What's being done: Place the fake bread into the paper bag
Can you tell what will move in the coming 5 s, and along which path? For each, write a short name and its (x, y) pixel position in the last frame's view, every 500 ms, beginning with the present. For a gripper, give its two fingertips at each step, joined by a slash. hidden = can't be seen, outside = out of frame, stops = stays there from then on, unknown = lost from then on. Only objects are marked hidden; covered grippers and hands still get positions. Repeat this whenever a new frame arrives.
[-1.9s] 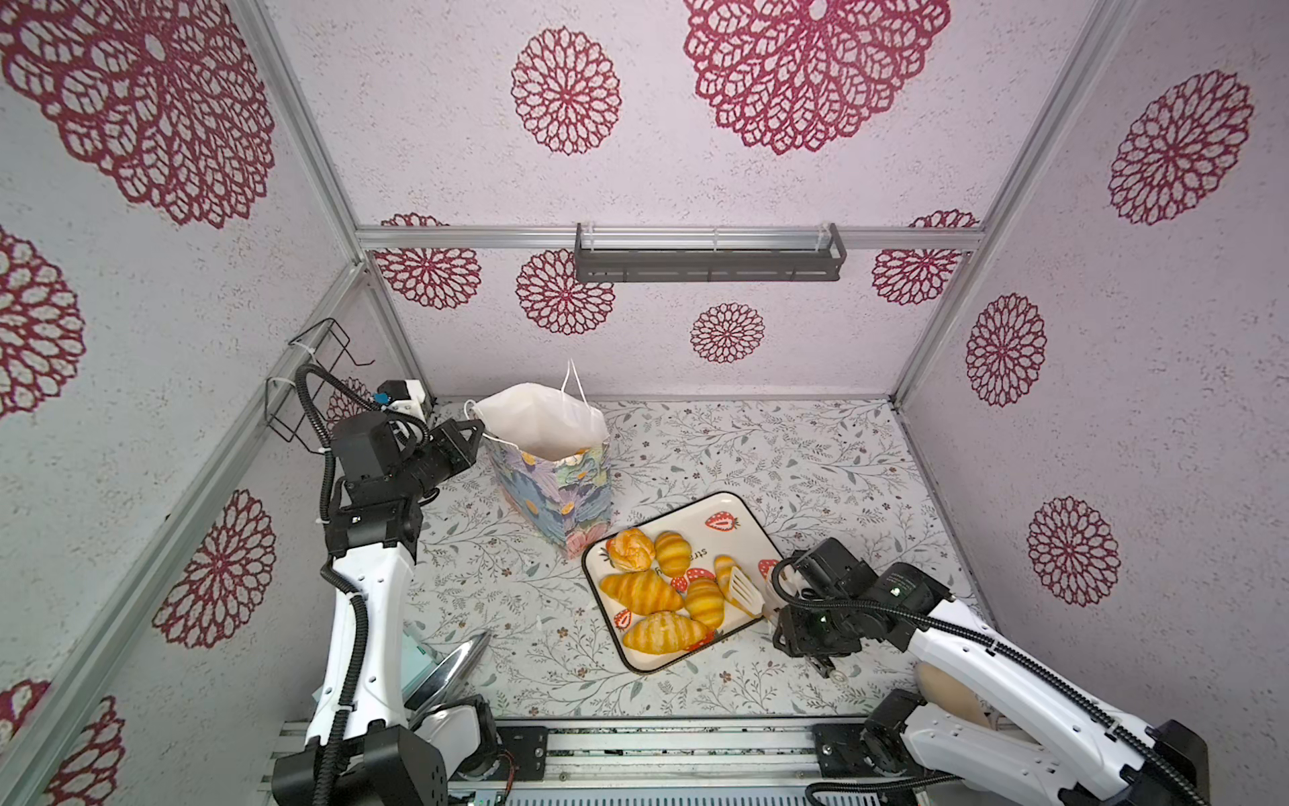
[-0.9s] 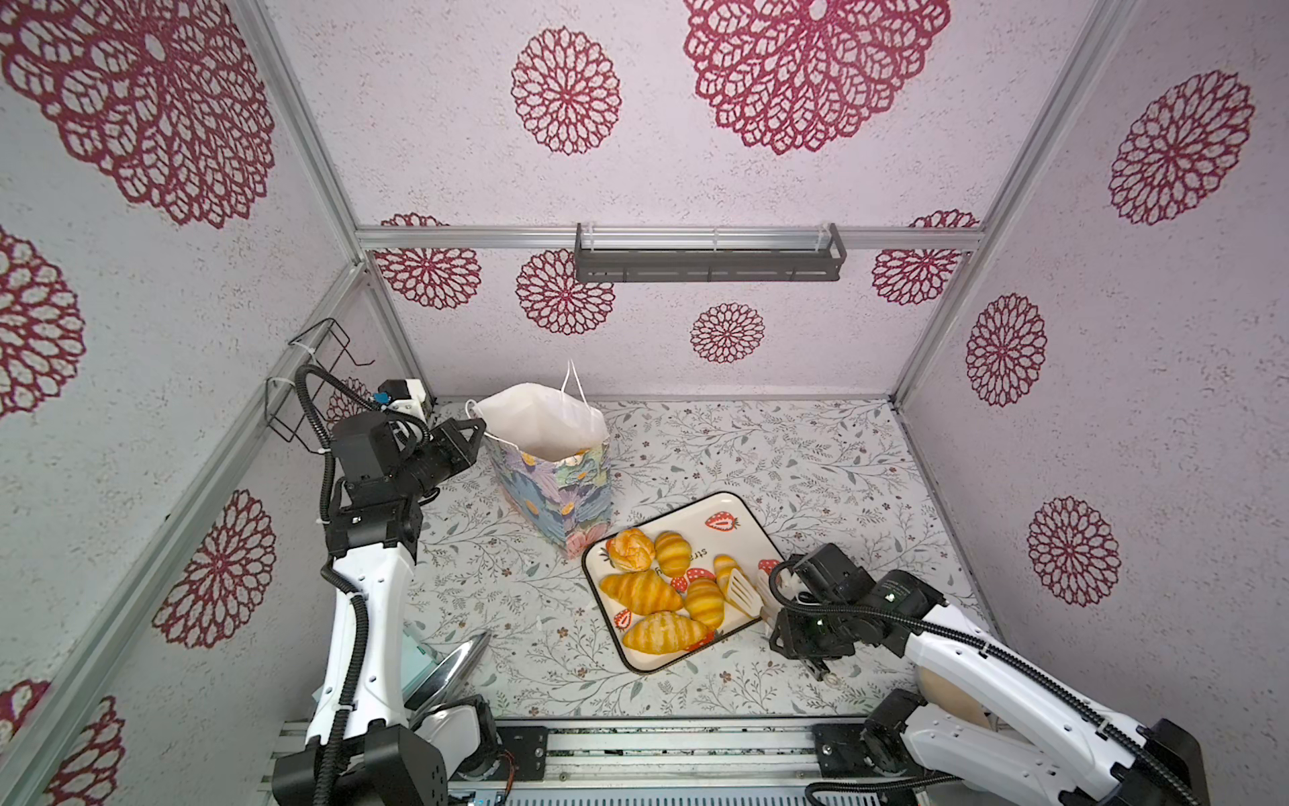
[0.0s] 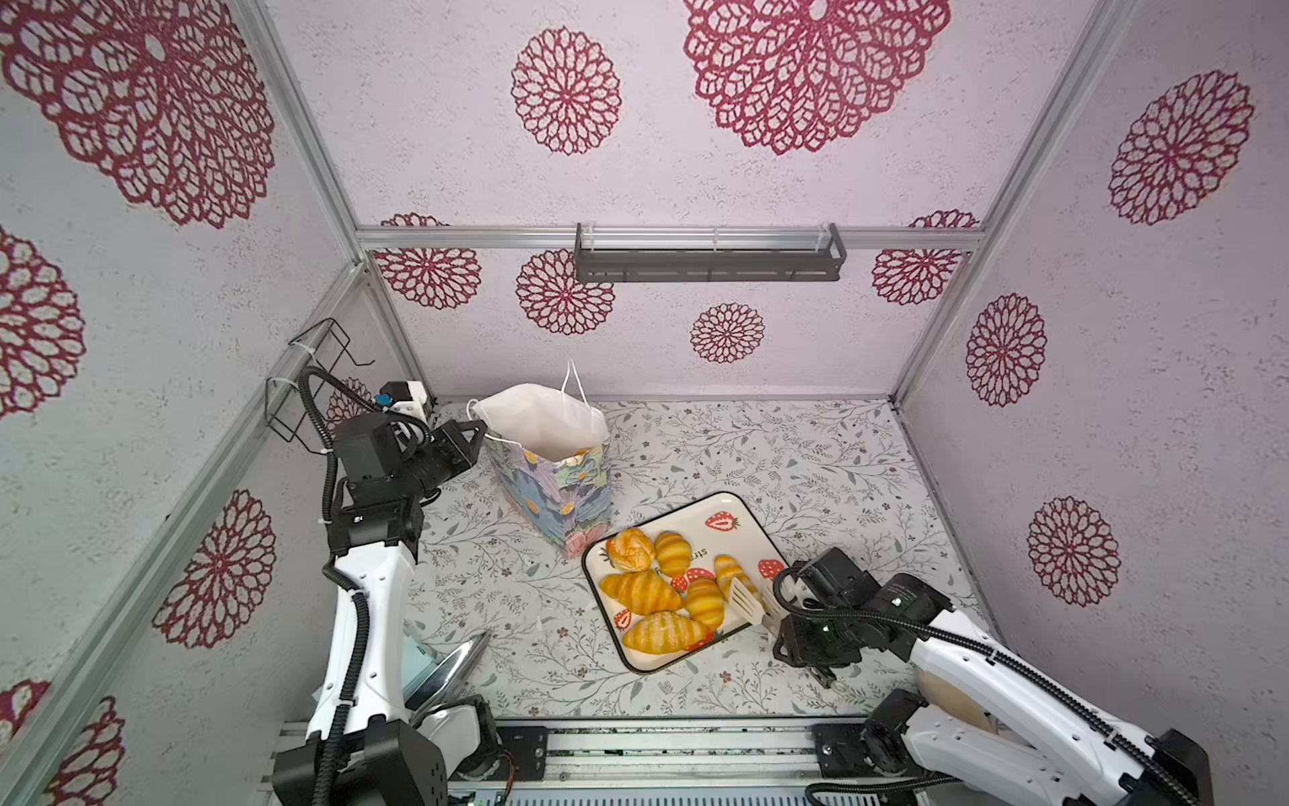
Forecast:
small fake croissant: (733, 580) (733, 580) (728, 552) (724, 525) (708, 491) (680, 452) (643, 421) (597, 400) (559, 391) (544, 395) (541, 396)
robot's right gripper: (775, 655)/(799, 656) (775, 658)/(799, 657) (779, 650)/(796, 649) (776, 616)/(791, 615) (756, 579)/(770, 578) (731, 545)/(745, 545) (691, 513)/(704, 511) (655, 491)/(668, 487) (619, 481)/(632, 477) (608, 482)/(621, 478) (600, 479)/(614, 475)

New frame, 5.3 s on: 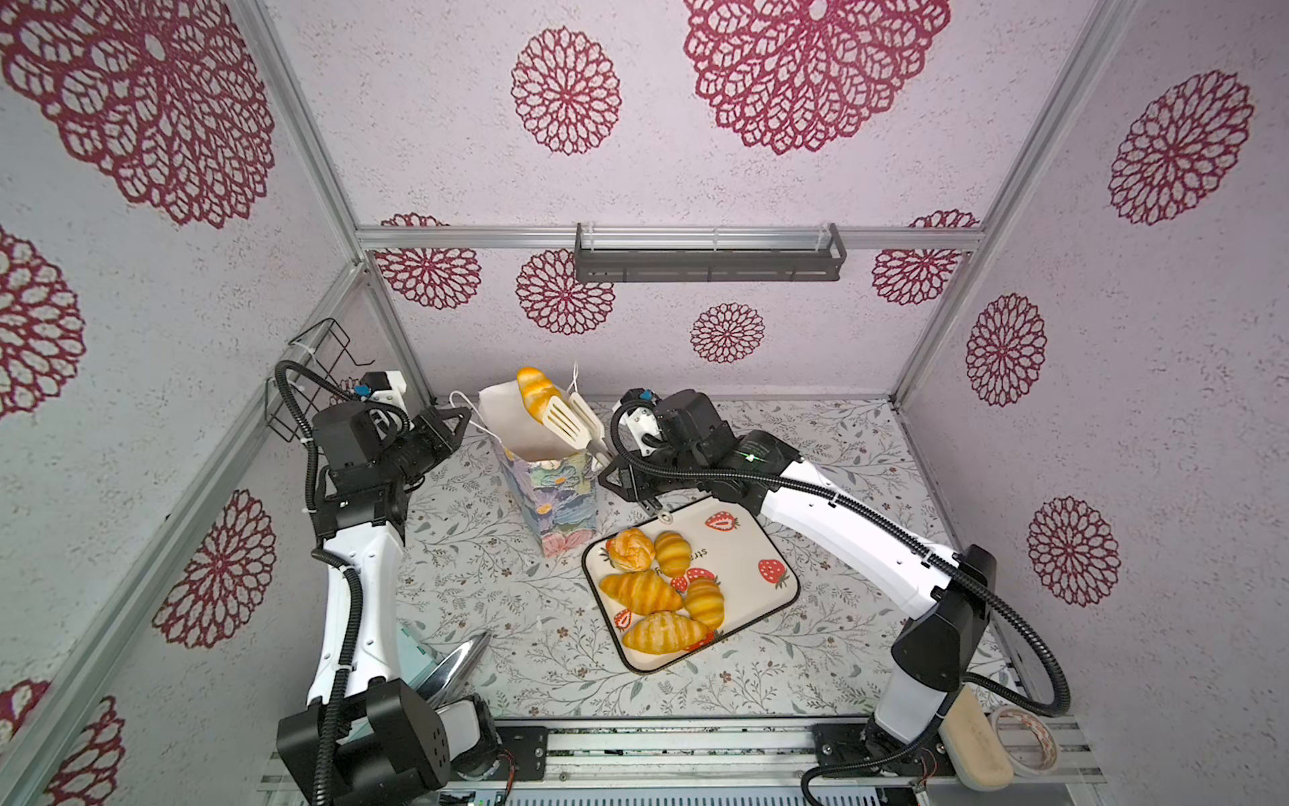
small fake croissant: (542, 397) (538, 414) (536, 445) (542, 452) stops
robot's left gripper: (465, 412)/(466, 411) (464, 413)/(465, 411) (463, 413)/(465, 411) (464, 414)/(465, 412) (468, 415)/(469, 414) (474, 423)/(487, 415) (480, 432)/(499, 425) (479, 438)/(489, 435) (481, 437)/(483, 436) stops
robot's right gripper: (600, 479)/(615, 475) (598, 481)/(617, 476) (598, 483)/(617, 478) (629, 487)/(649, 481) (671, 513)/(691, 509) (684, 520)/(704, 517) (689, 523)/(709, 520) (694, 529)/(714, 527) (710, 546)/(730, 544) (718, 573)/(738, 571) (718, 591)/(739, 590)

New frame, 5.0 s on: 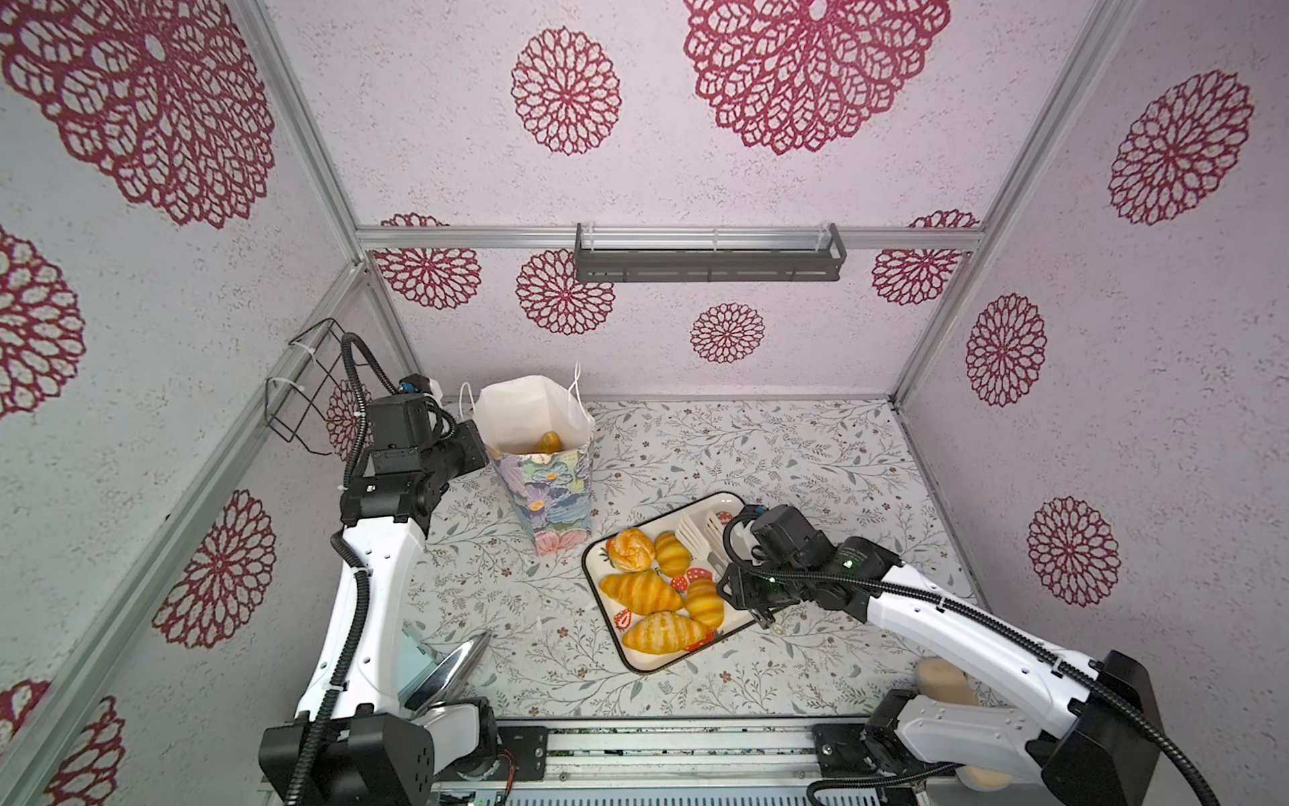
striped oval fake bun: (673, 552) (673, 552) (673, 552) (674, 551) (673, 550) (674, 547) (677, 532) (660, 493) (643, 451) (615, 429) (574, 423)
robot's right gripper: (718, 591)/(739, 590) (713, 597)/(736, 596) (705, 599)/(730, 598) (698, 596)/(722, 595) (698, 597)/(720, 596) (703, 595)/(719, 594) (711, 580)/(726, 579) (699, 549)/(713, 549) (684, 514)/(698, 513) (662, 495)/(675, 493) (628, 490)/(641, 486)

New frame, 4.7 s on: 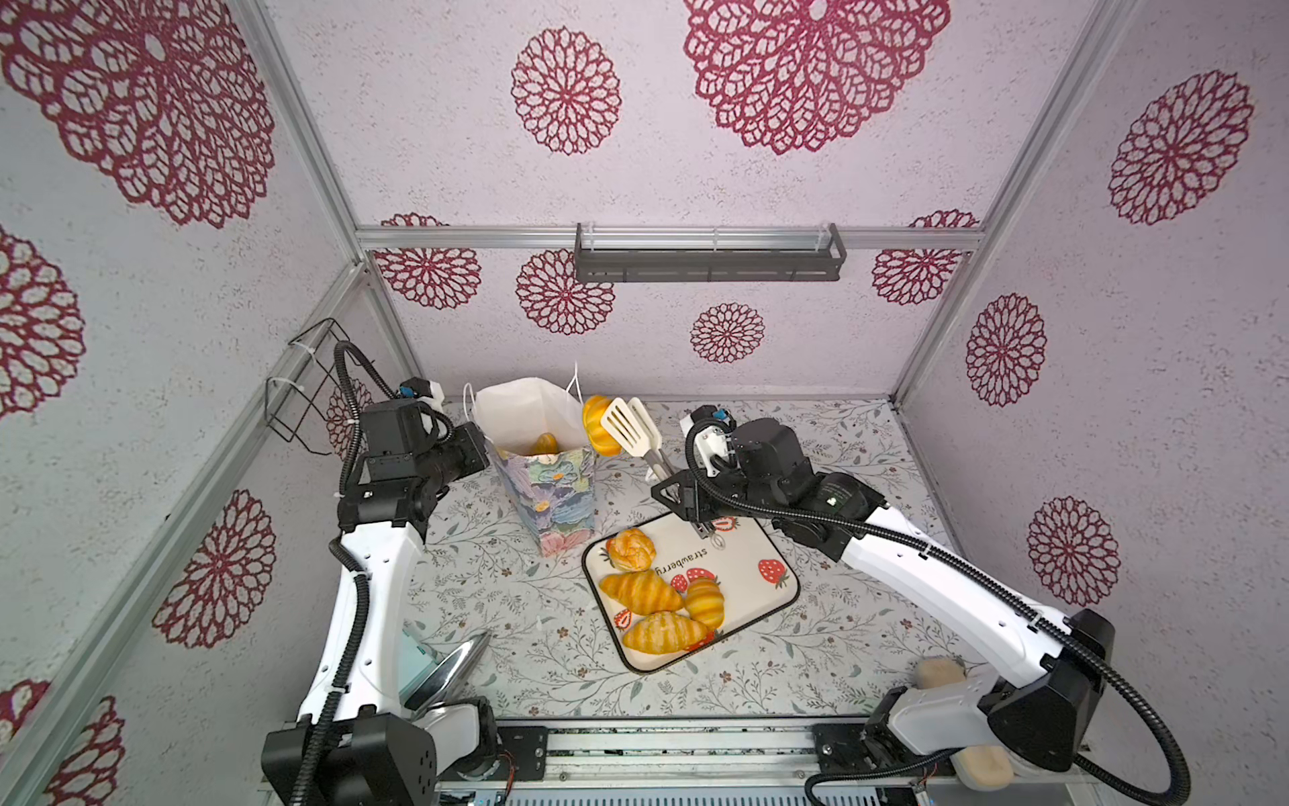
striped oval fake bun: (604, 425) (565, 422) (543, 422) (536, 423) (539, 427) (540, 431) (540, 431) (540, 433) hidden hidden hidden
robot's left gripper: (479, 437)/(481, 437) (466, 439)/(468, 438) (467, 439)/(469, 438) (468, 439)/(470, 438) (468, 439)/(470, 438) (470, 439)/(471, 438) (470, 439)/(471, 438) (470, 439)/(471, 438) (468, 440)/(470, 439) (451, 445)/(453, 444) (457, 445)/(459, 444)
robot's right gripper: (652, 493)/(665, 491) (618, 488)/(632, 484) (596, 482)/(610, 477) (588, 479)/(602, 476) (590, 484)/(605, 480) (590, 486)/(608, 482) (589, 486)/(609, 481) (589, 486)/(610, 481) (593, 483)/(613, 478) (629, 482)/(650, 476) (663, 536)/(685, 530)

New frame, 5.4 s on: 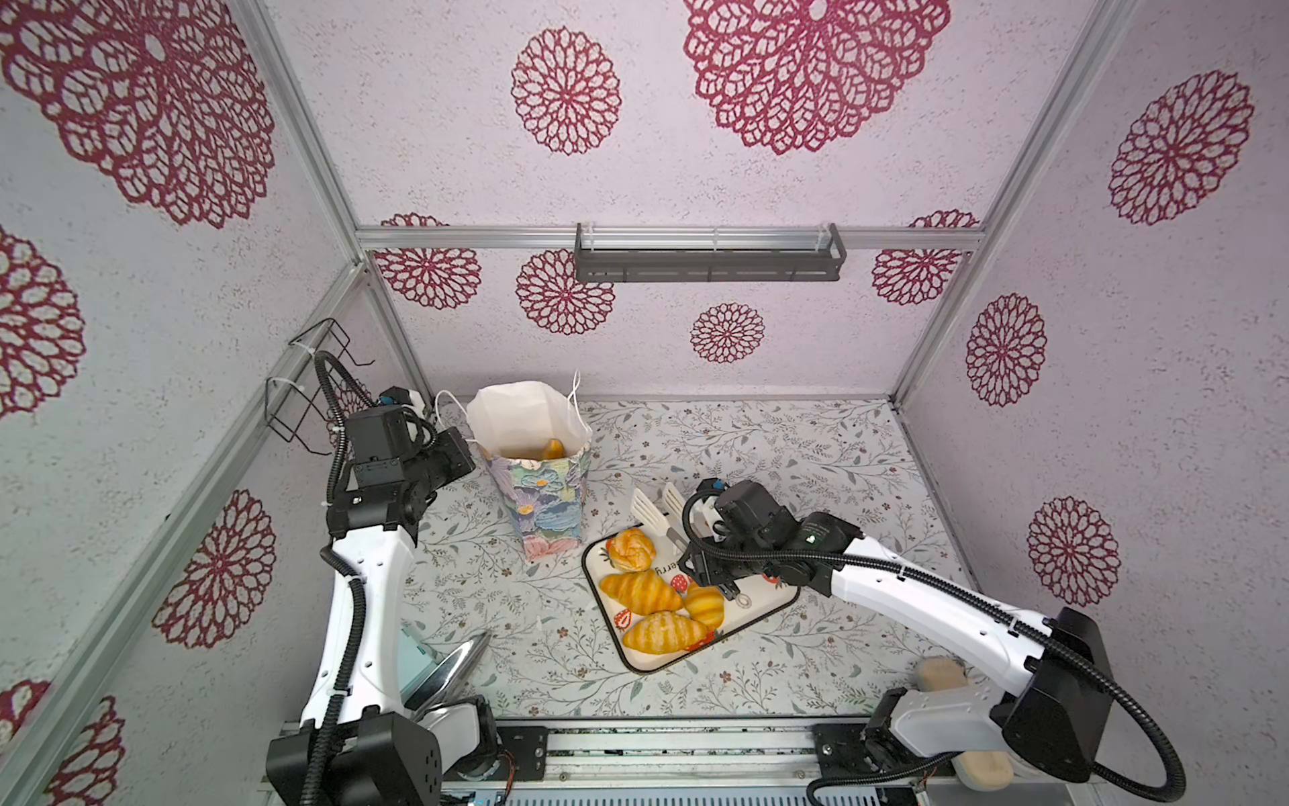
round knotted fake bun: (630, 550) (630, 550) (630, 550) (630, 550) (630, 550) (630, 550) (633, 548) (638, 543) (640, 519) (634, 488) (622, 455)
robot's right gripper: (681, 564)/(703, 560) (686, 577)/(707, 573) (683, 587)/(704, 584) (680, 594)/(701, 591) (676, 596)/(698, 592) (675, 596)/(696, 593) (675, 597)/(692, 595) (679, 594)/(693, 592) (691, 580)/(705, 579) (680, 547)/(693, 546) (673, 518)/(686, 517)

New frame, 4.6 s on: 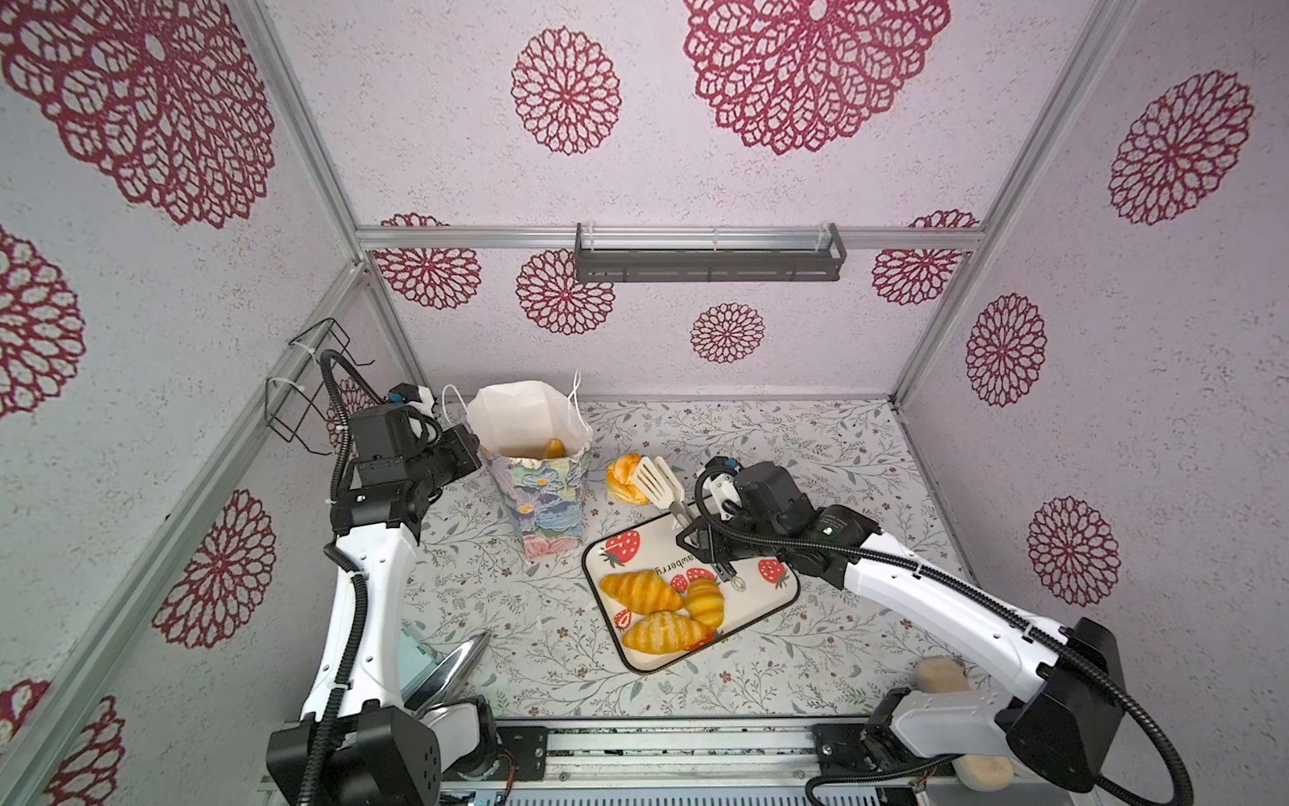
round knotted fake bun: (630, 480) (620, 449) (600, 425) (567, 417) (547, 420) (539, 416) (539, 423) (536, 427) (538, 453) stops
robot's right gripper: (678, 540)/(691, 539) (673, 516)/(686, 514) (659, 499)/(672, 496) (629, 488)/(643, 484) (607, 484)/(621, 479) (600, 479)/(614, 474) (600, 484)/(614, 480) (594, 482)/(608, 478) (594, 484)/(611, 479) (594, 483)/(611, 478) (615, 468)/(633, 462)

